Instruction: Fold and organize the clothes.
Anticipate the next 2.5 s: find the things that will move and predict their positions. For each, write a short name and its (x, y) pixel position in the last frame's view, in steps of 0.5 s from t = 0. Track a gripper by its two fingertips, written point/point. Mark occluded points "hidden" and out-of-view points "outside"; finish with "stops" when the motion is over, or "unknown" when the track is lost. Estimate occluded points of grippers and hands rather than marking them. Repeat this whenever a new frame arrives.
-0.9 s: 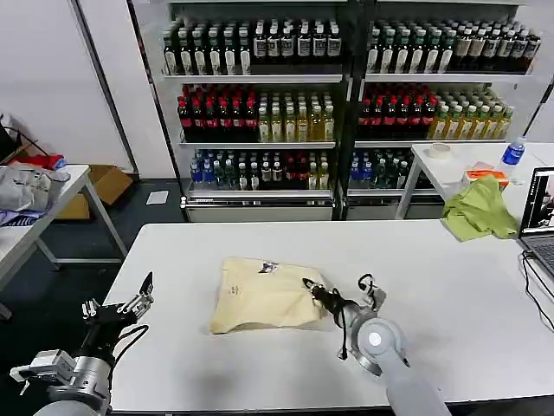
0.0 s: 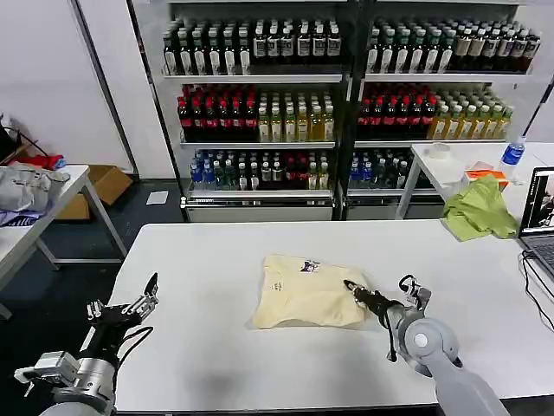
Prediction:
robot's left gripper: (121, 282)/(156, 276) (122, 281)/(157, 276) (126, 283)/(162, 279) stops
robot's right gripper: (335, 277)/(355, 285) (352, 274)/(377, 275) (381, 267)/(413, 262) (396, 266)/(431, 262) stops

